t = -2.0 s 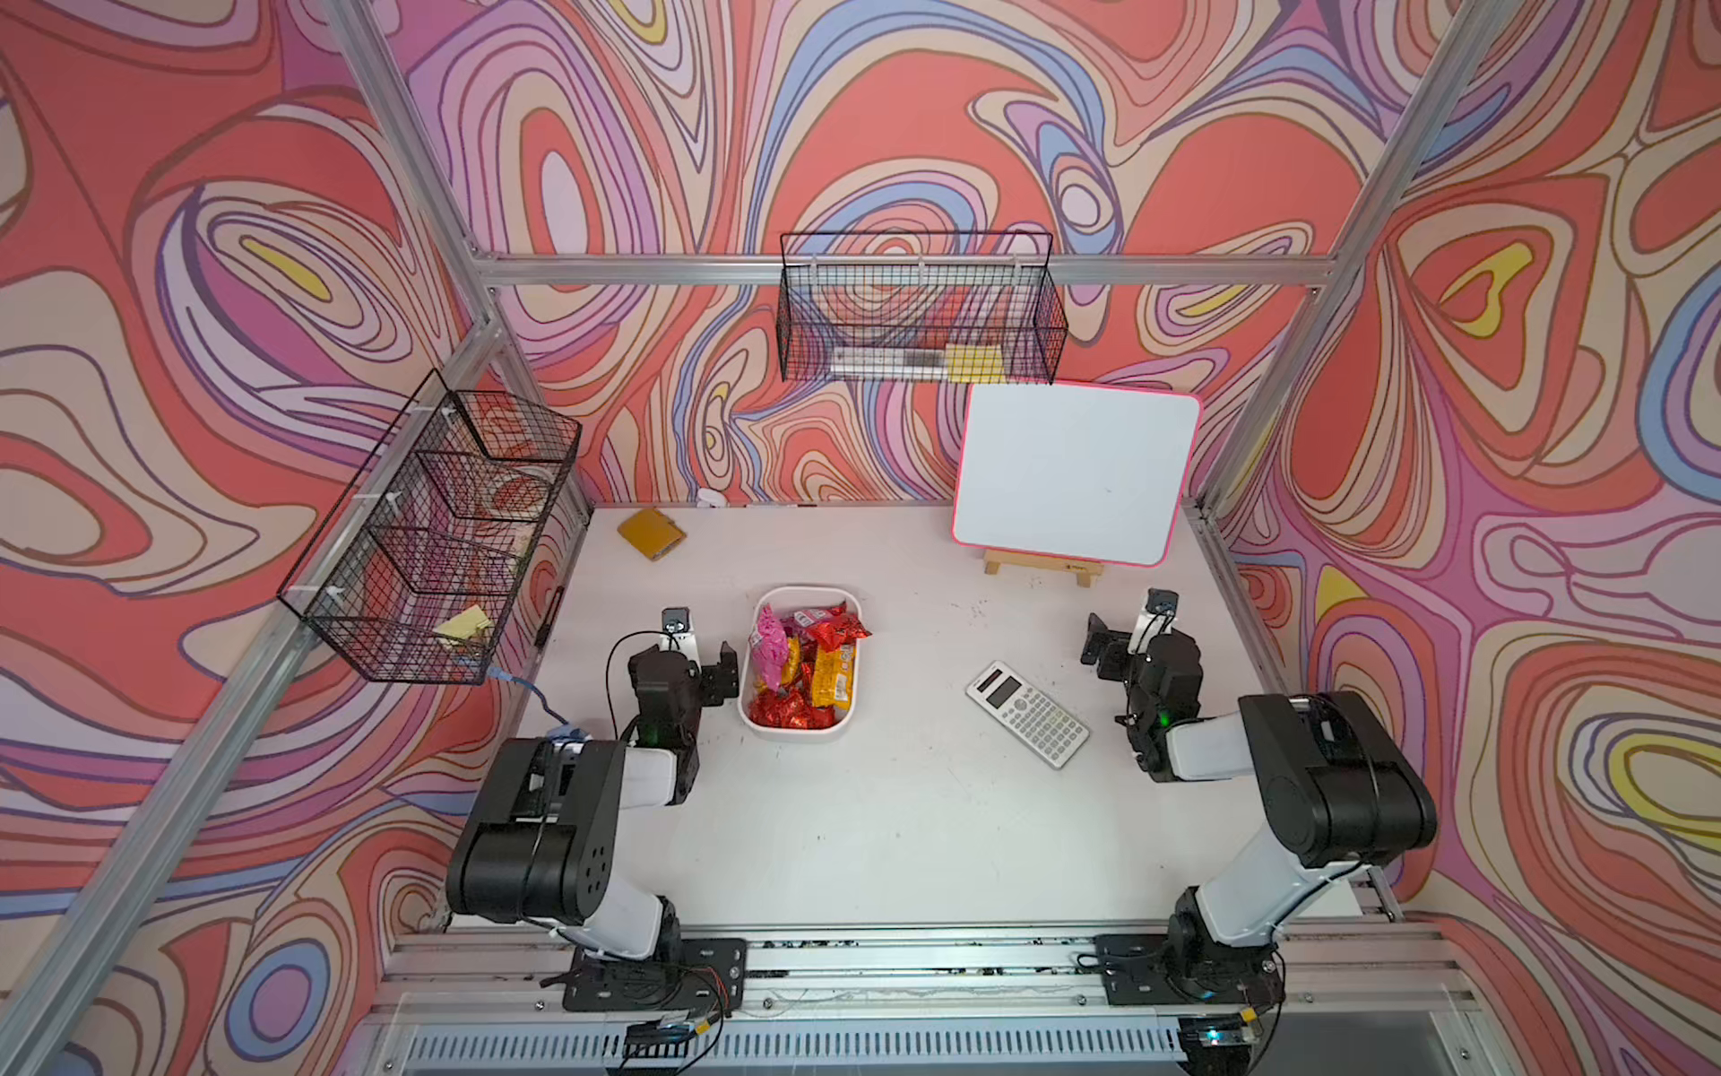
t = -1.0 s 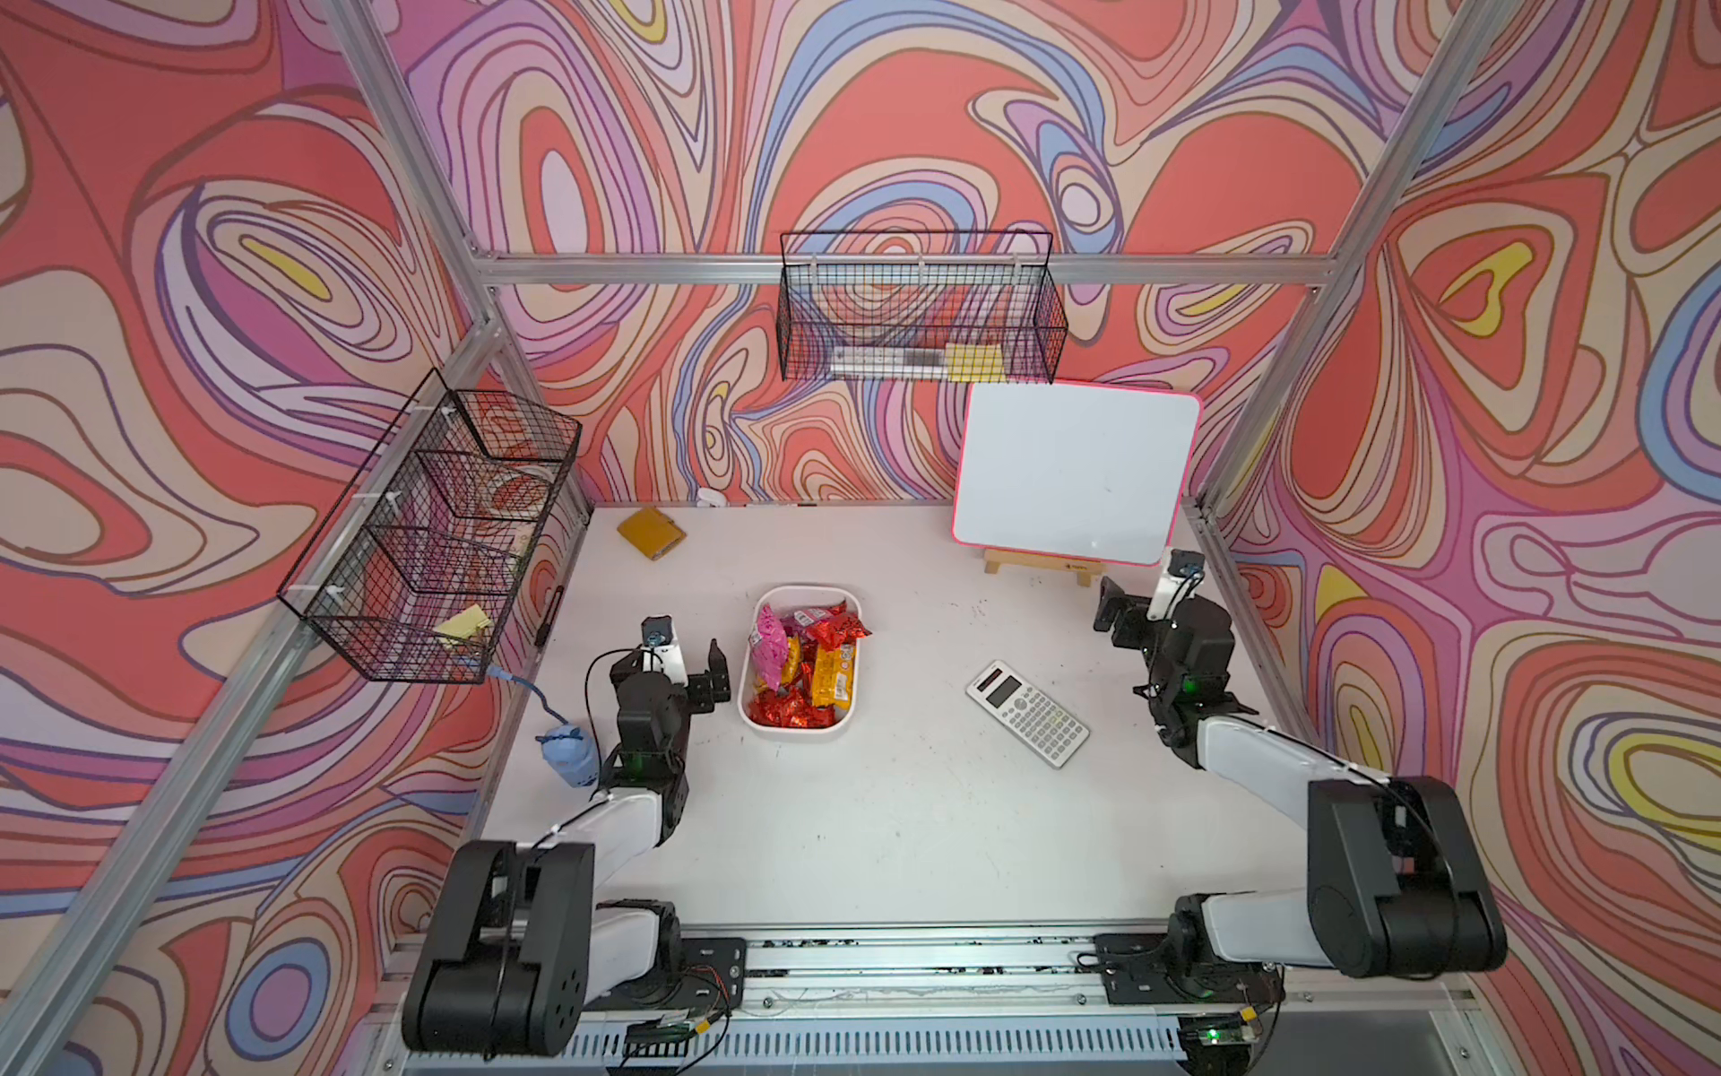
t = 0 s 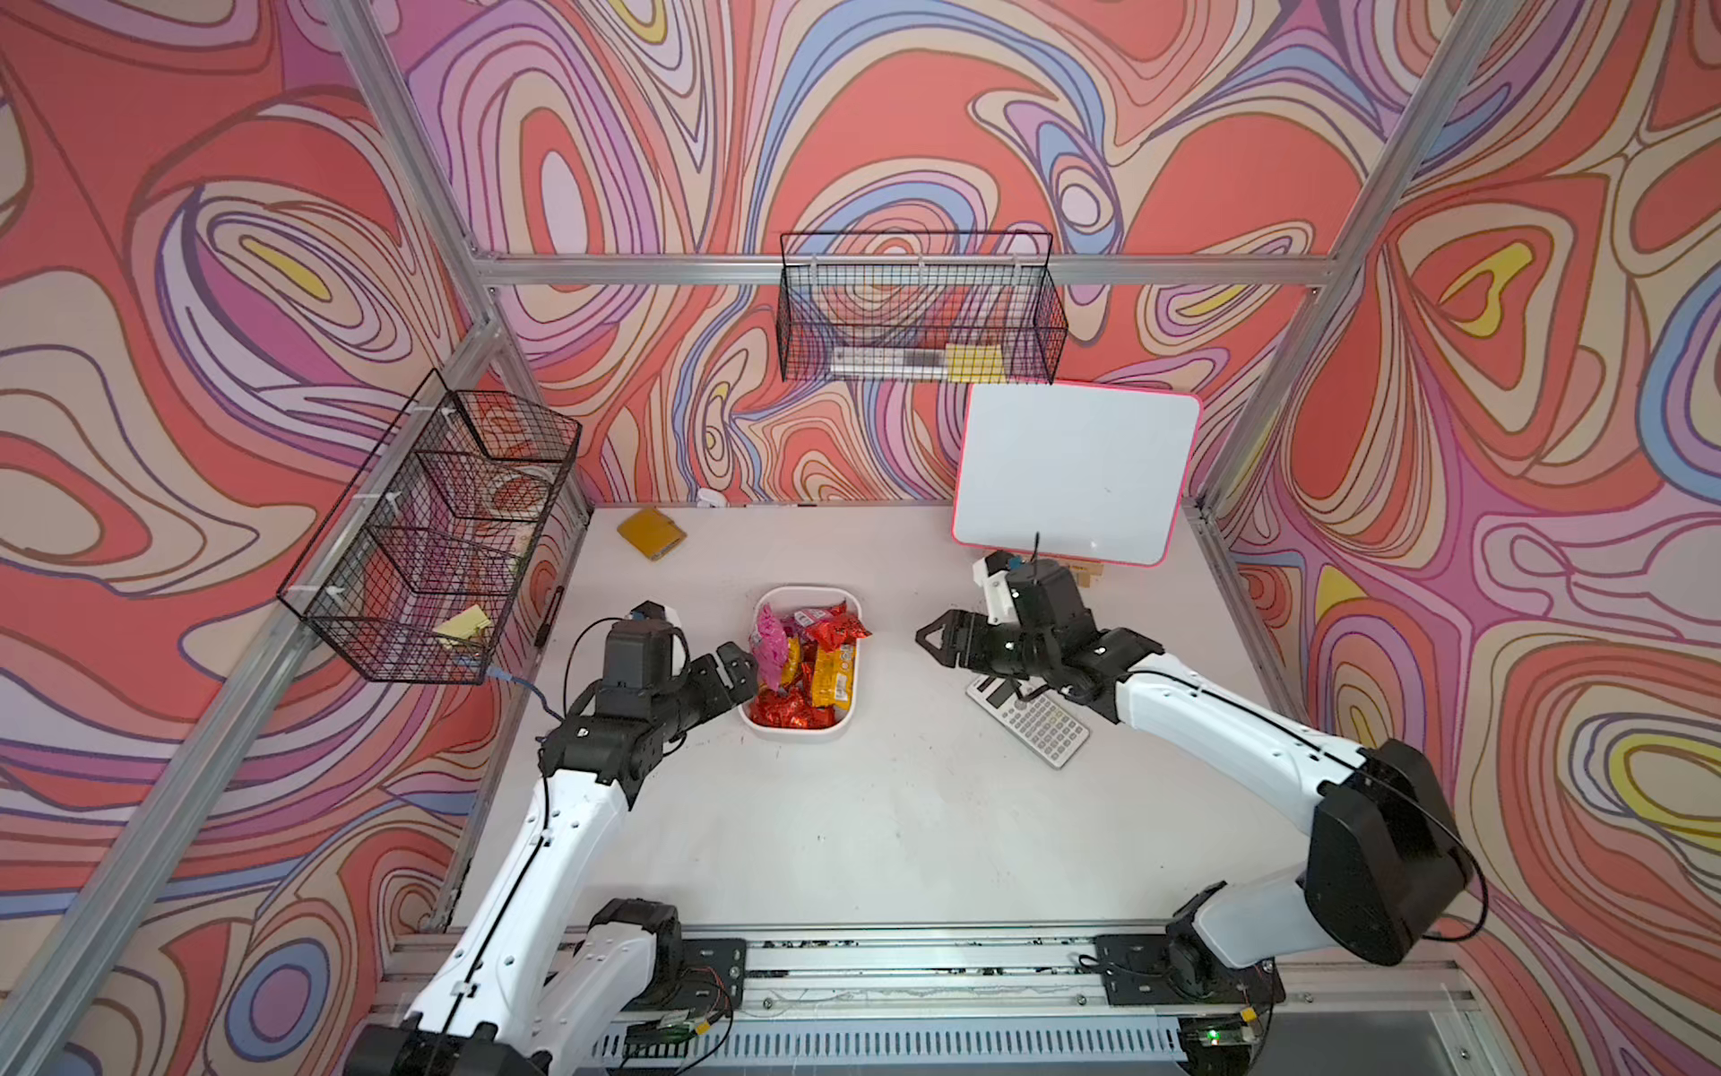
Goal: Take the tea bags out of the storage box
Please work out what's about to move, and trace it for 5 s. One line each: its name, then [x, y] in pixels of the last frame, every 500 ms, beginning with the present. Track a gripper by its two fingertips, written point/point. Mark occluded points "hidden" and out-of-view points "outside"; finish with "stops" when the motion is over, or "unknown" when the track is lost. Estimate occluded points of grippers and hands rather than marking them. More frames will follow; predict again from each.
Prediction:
large pink tea bag: [769, 646] [769, 646] [769, 647] [767, 648] [770, 715] [777, 826] stops
robot's left gripper: [700, 692]/[755, 662] [741, 654]/[788, 644] [767, 653]/[783, 652] [763, 643]/[763, 643] [748, 787]/[749, 787] [730, 825]/[771, 811] [736, 758]/[780, 737] [722, 726]/[756, 694] [719, 731]/[749, 697] [734, 723]/[762, 691] [724, 712]/[757, 678]
robot's right gripper: [921, 637]/[957, 646] [896, 652]/[935, 666] [905, 651]/[945, 665] [904, 649]/[944, 663] [879, 665]/[913, 681] [881, 673]/[916, 687] [871, 681]/[905, 694] [853, 624]/[892, 614] [815, 649]/[843, 620] [815, 649]/[843, 616] [821, 641]/[861, 612]

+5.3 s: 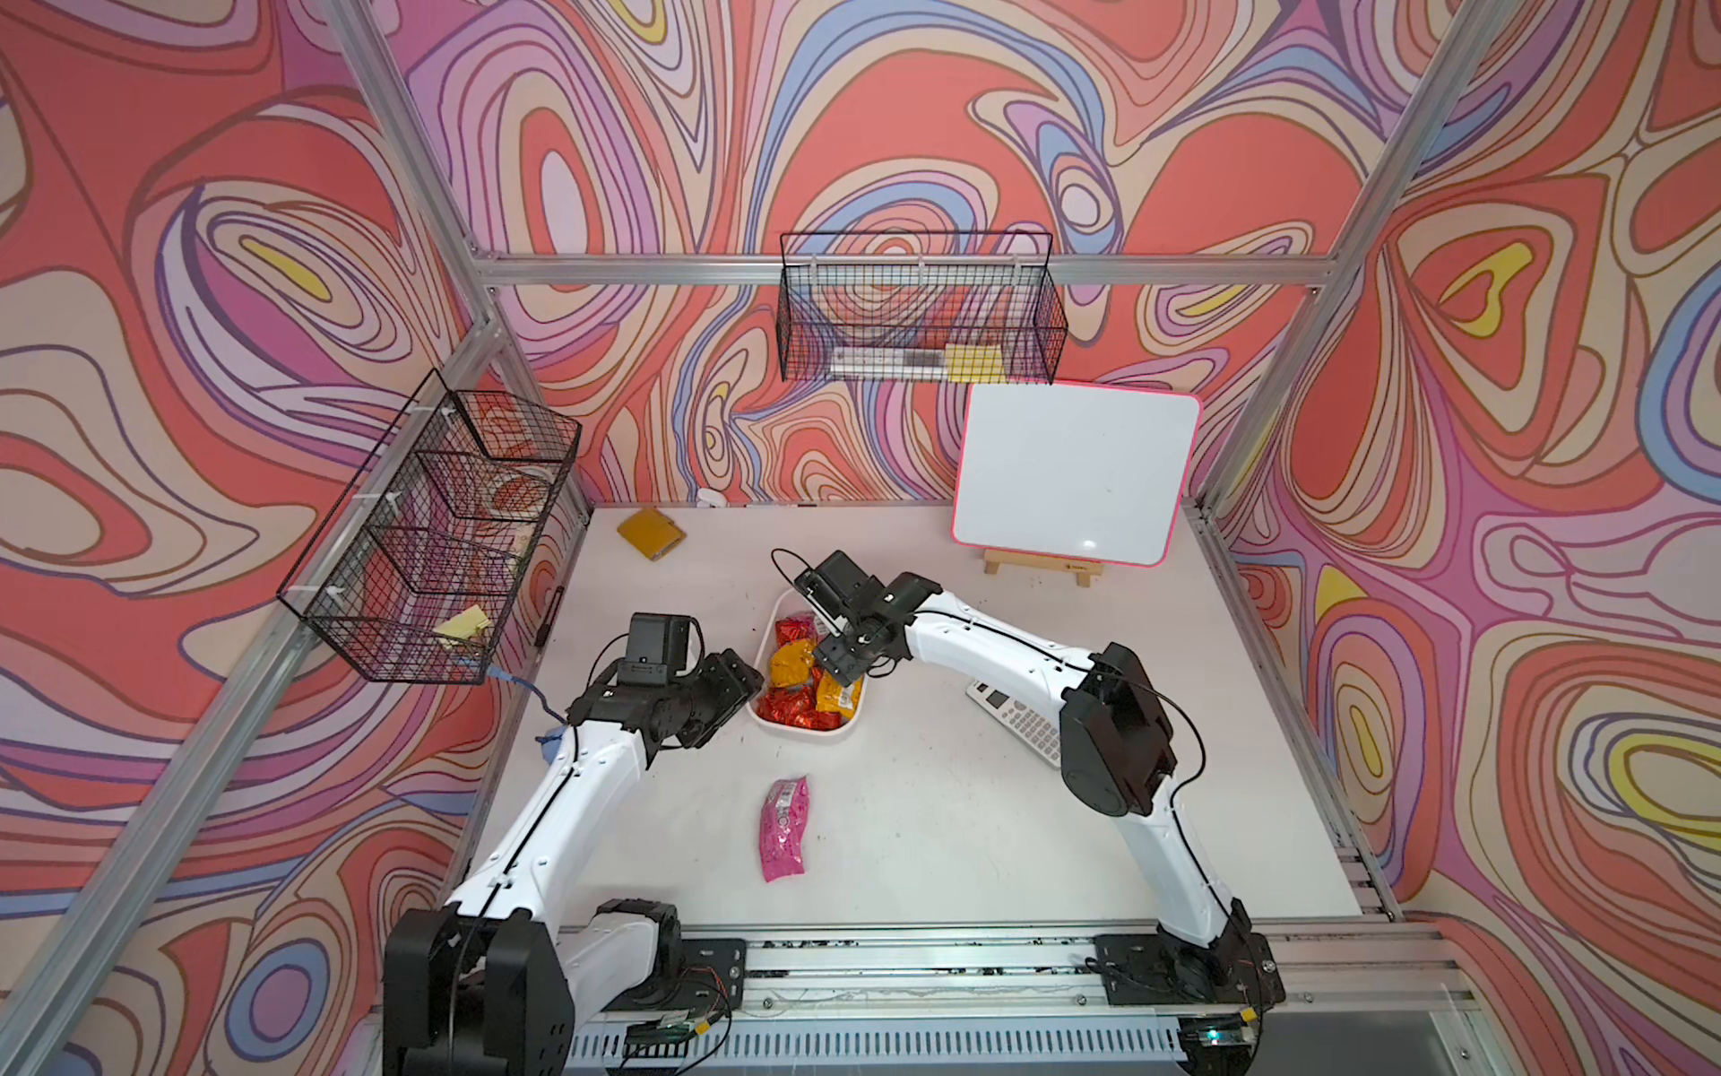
red tea bag: hidden hidden hidden [847, 772] [845, 800] stops
robot's left gripper: [728, 711]/[761, 678] [726, 711]/[758, 678] [722, 712]/[756, 680] [721, 716]/[755, 684] [705, 750]/[740, 717] [701, 762]/[737, 727] [758, 736]/[805, 717] [818, 678]/[859, 674] [825, 673]/[866, 672] [833, 678]/[850, 677] [833, 660]/[837, 660]
robot's right gripper: [834, 662]/[869, 629] [851, 640]/[860, 630] [852, 627]/[853, 626] [866, 743]/[867, 742] [833, 821]/[834, 820] [837, 798]/[866, 805] [902, 710]/[933, 721] [913, 698]/[944, 710] [902, 693]/[929, 708] stops

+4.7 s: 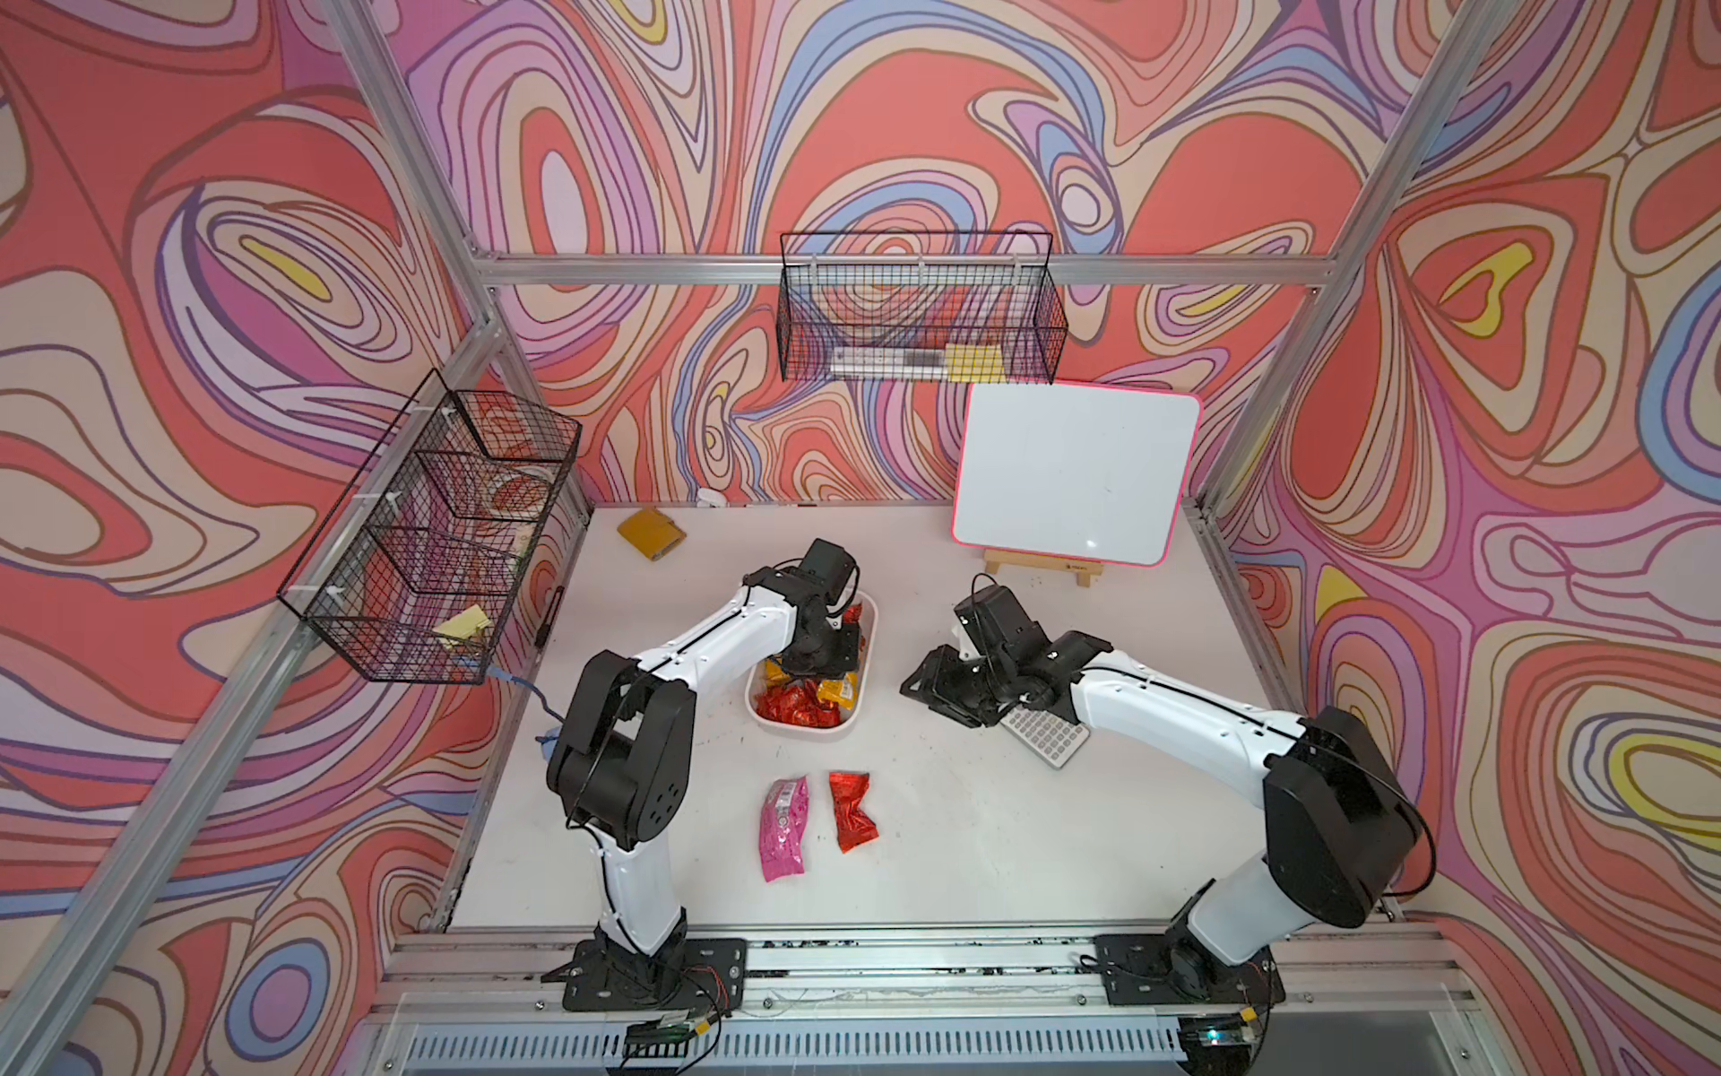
narrow yellow tea bag: [839, 681] [847, 670] [882, 758] [895, 792] stops
red tea bag: [788, 705] [791, 705] [791, 705] [791, 705] [791, 705] [787, 703] [785, 698] [788, 693] [801, 672] [885, 665] [880, 707]
robot's left gripper: [841, 672]/[844, 672] [844, 669]/[848, 669] [889, 781]/[894, 781] [880, 774]/[911, 771] [753, 673]/[779, 654] [701, 726]/[719, 699] [703, 737]/[719, 710] [705, 735]/[722, 708] [715, 728]/[736, 703] [729, 697]/[754, 678] [751, 680]/[781, 666]
robot's right gripper: [905, 690]/[930, 704] [927, 690]/[951, 704] [965, 713]/[990, 727] [973, 717]/[998, 731] [860, 672]/[890, 679] [797, 705]/[821, 682] [780, 706]/[792, 687] [781, 694]/[782, 693] [805, 661]/[806, 660] [913, 671]/[914, 671] [889, 694]/[905, 700]

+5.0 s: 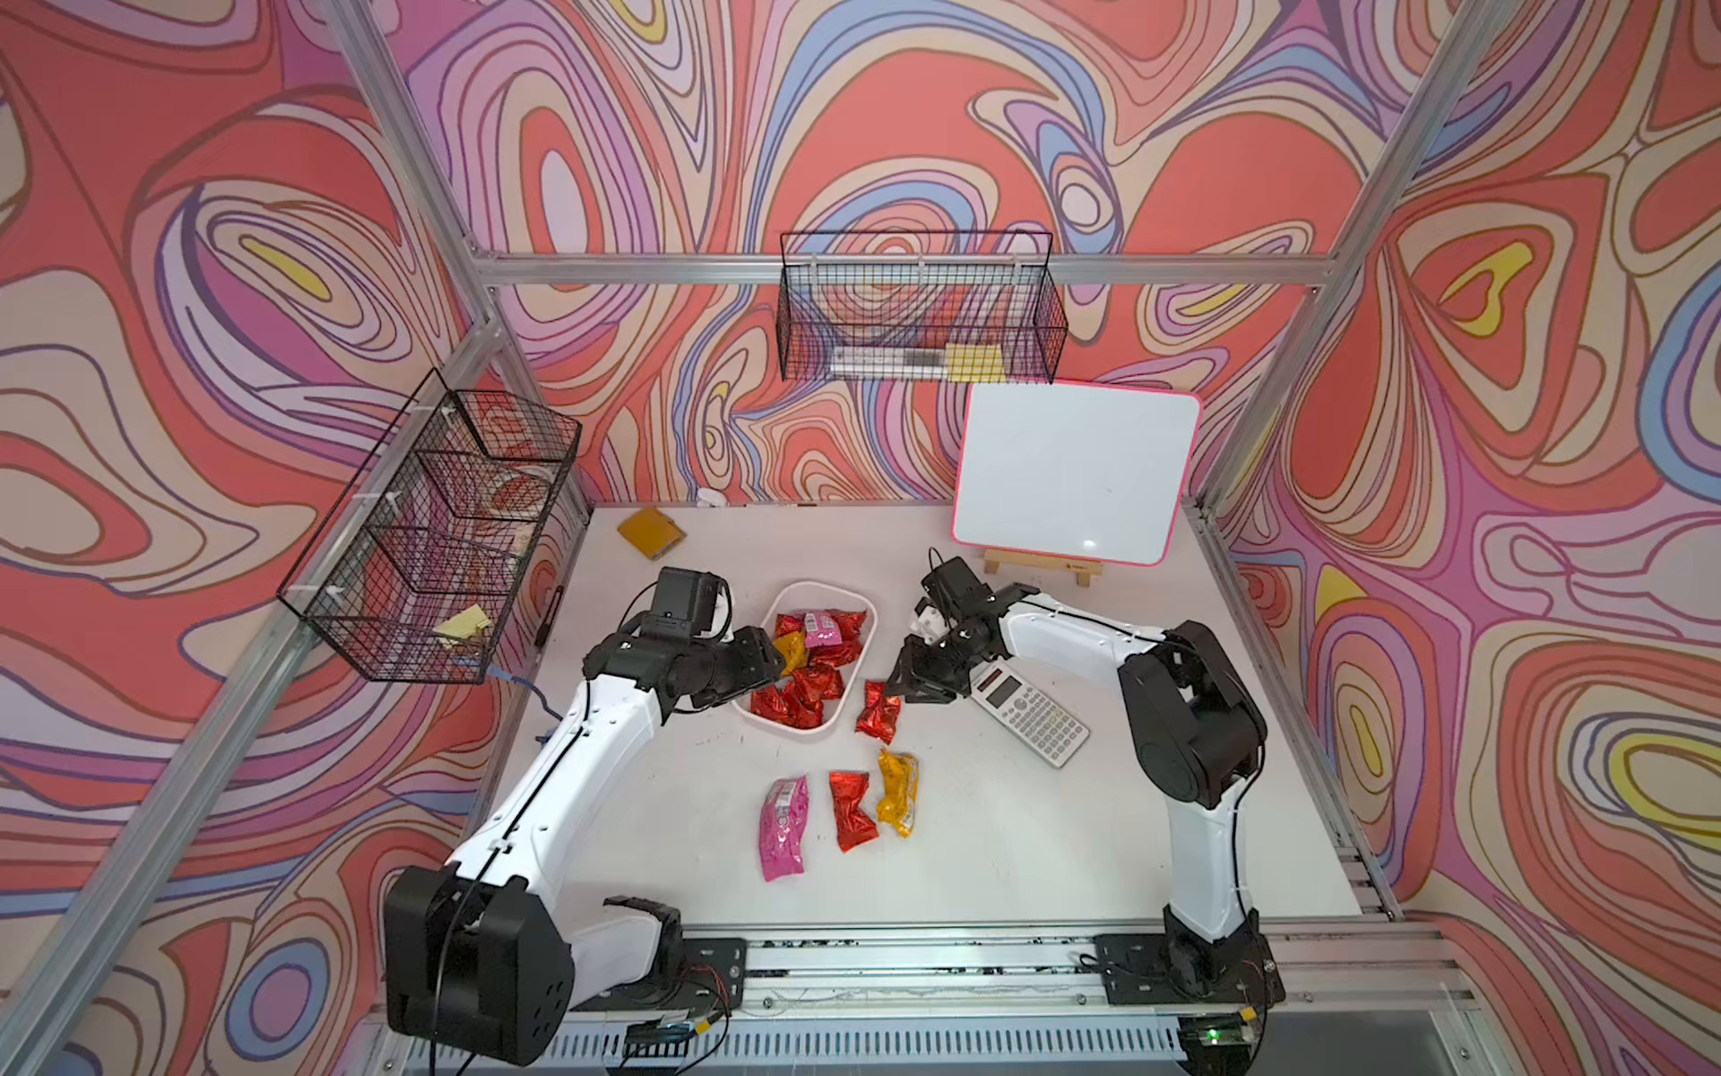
small pink tea bag: [823, 629] [823, 629] [823, 633] [823, 634] [833, 633] [913, 725] [941, 761] stops
robot's left gripper: [754, 676]/[785, 663] [787, 610]/[827, 598] [804, 628]/[832, 620] [821, 623]/[821, 623] [825, 596]/[826, 595] [922, 721]/[923, 721] [945, 762]/[952, 762] [925, 713]/[952, 713] [741, 667]/[765, 654] [712, 687]/[735, 670] [708, 688]/[731, 670]
robot's right gripper: [888, 692]/[907, 699] [919, 647]/[945, 657] [928, 652]/[955, 663] [935, 655]/[961, 665] [943, 661]/[969, 670] [996, 681]/[1024, 691] [1018, 701]/[1046, 712] [1002, 689]/[1030, 699] [856, 656]/[883, 661] [788, 647]/[814, 656] [791, 648]/[794, 649]

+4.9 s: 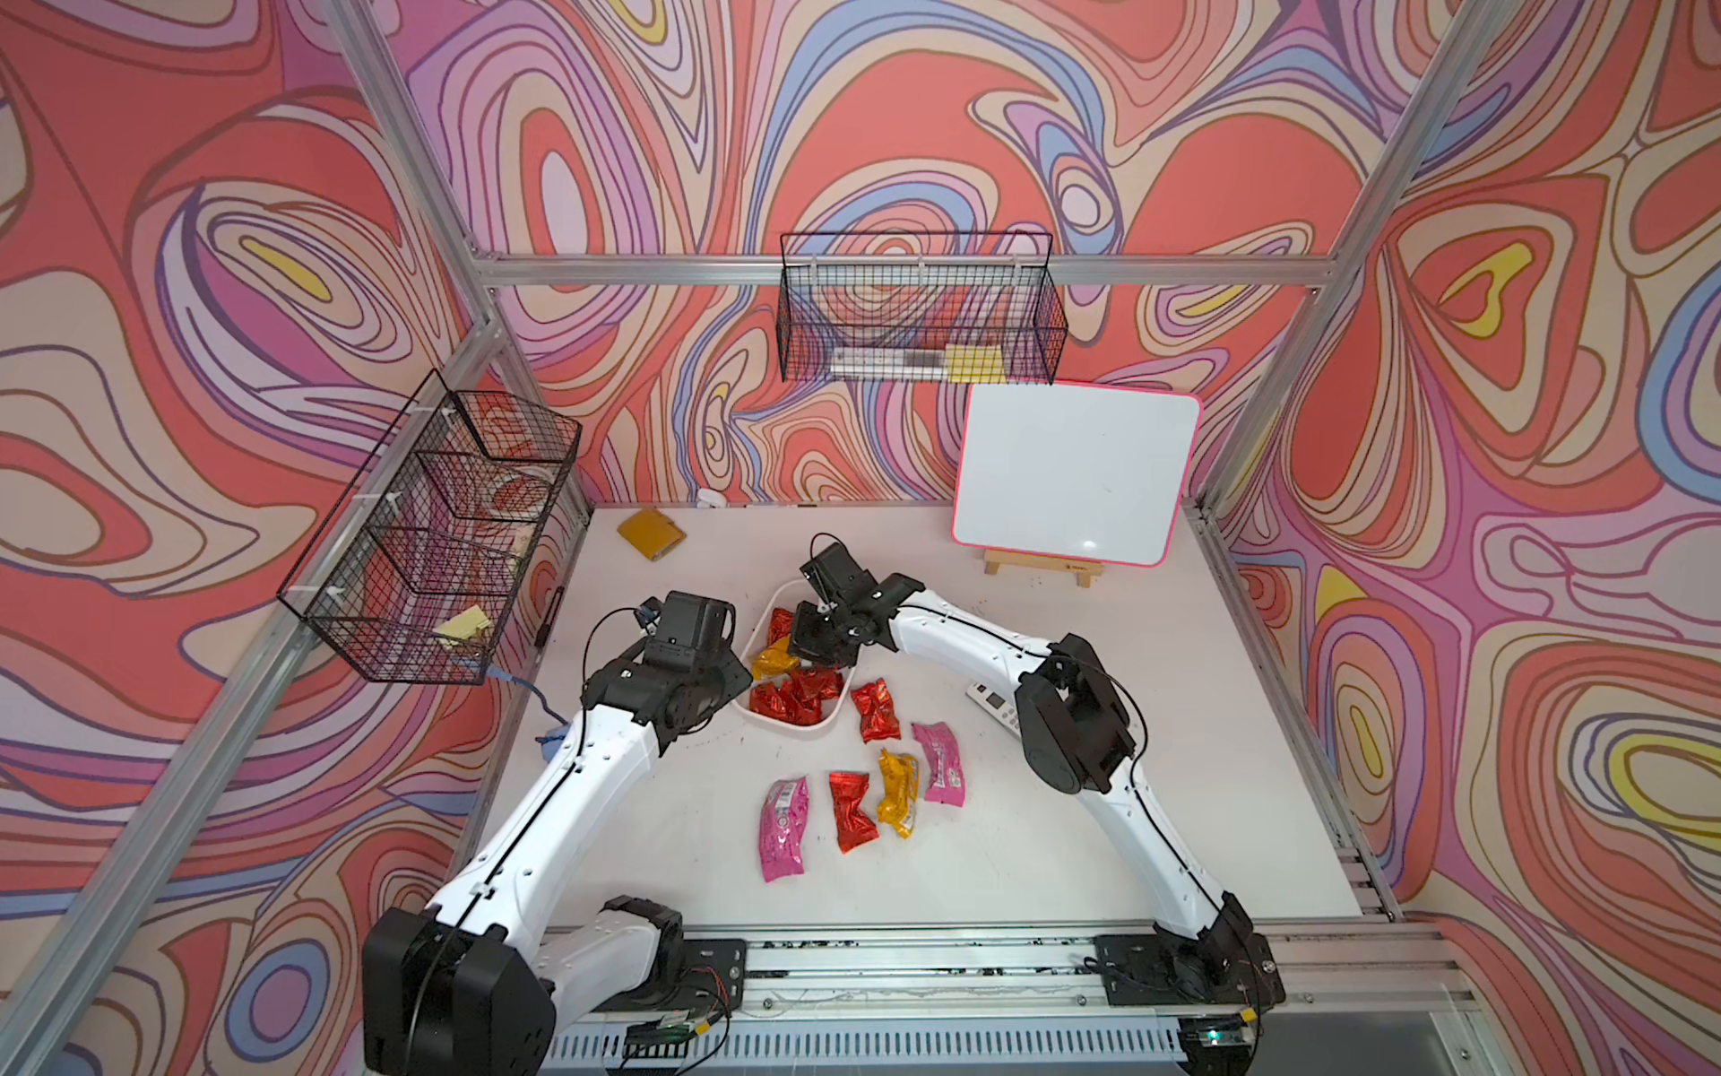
wide yellow tea bag: [777, 656] [775, 654] [766, 700] [746, 788] [741, 803] stops
robot's left gripper: [710, 688]/[733, 670] [691, 700]/[715, 680] [679, 718]/[703, 696] [653, 761]/[674, 735] [664, 765]/[687, 740] [737, 710]/[767, 690] [767, 666]/[801, 653] [776, 667]/[806, 654] [790, 643]/[820, 631] [791, 654]/[819, 642] [811, 651]/[811, 650]
robot's right gripper: [792, 649]/[797, 652] [790, 650]/[791, 650] [784, 677]/[785, 677] [747, 777]/[748, 776] [741, 776]/[764, 762] [853, 644]/[878, 648] [851, 654]/[870, 661] [851, 636]/[856, 638] [855, 621]/[858, 622] stops

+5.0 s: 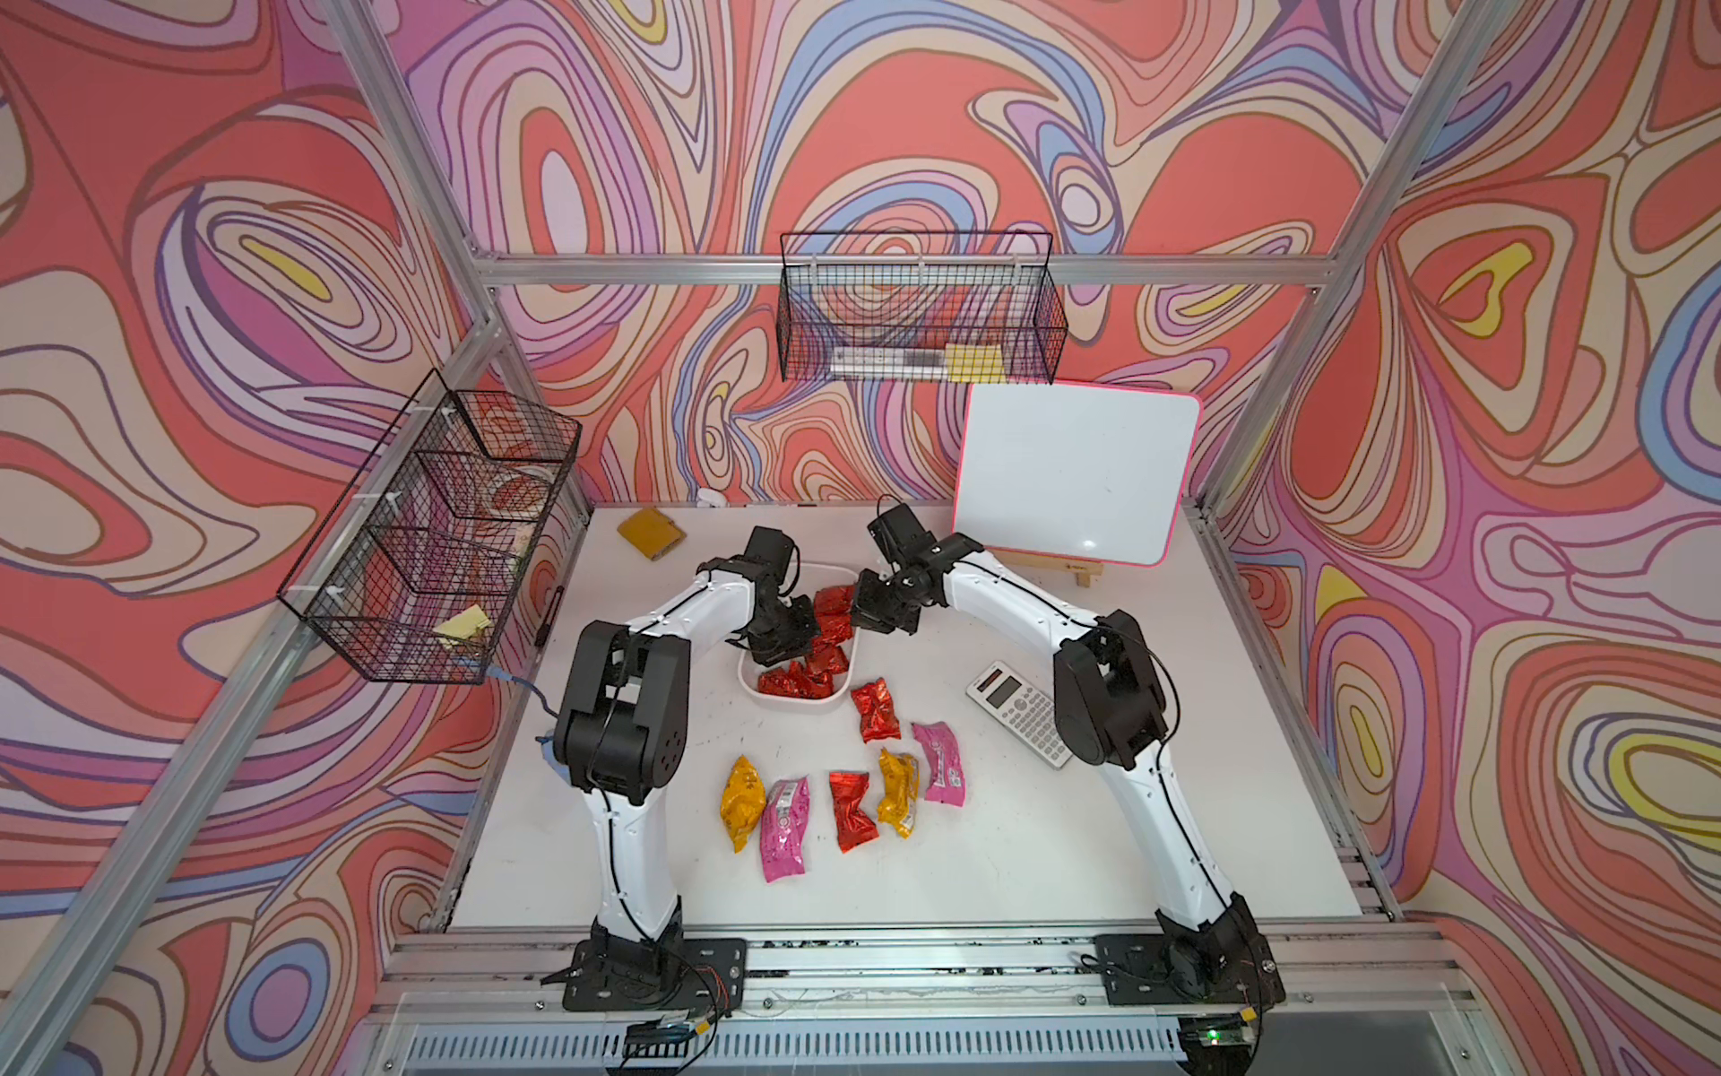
red tea bag: [817, 659] [792, 657] [737, 708] [696, 804] stops
red tea bag: hidden hidden [780, 622] [780, 624] [780, 624] [780, 624] [780, 628] [781, 627] [770, 642] [717, 721] [715, 756]
robot's left gripper: [811, 651]/[812, 650] [791, 623]/[792, 623] [685, 703]/[685, 703] [674, 802]/[684, 788] [661, 713]/[696, 685] [765, 624]/[801, 615] [775, 626]/[805, 624] [783, 633]/[790, 633] [776, 613]/[776, 613] [716, 727]/[717, 727] [707, 724]/[733, 716]

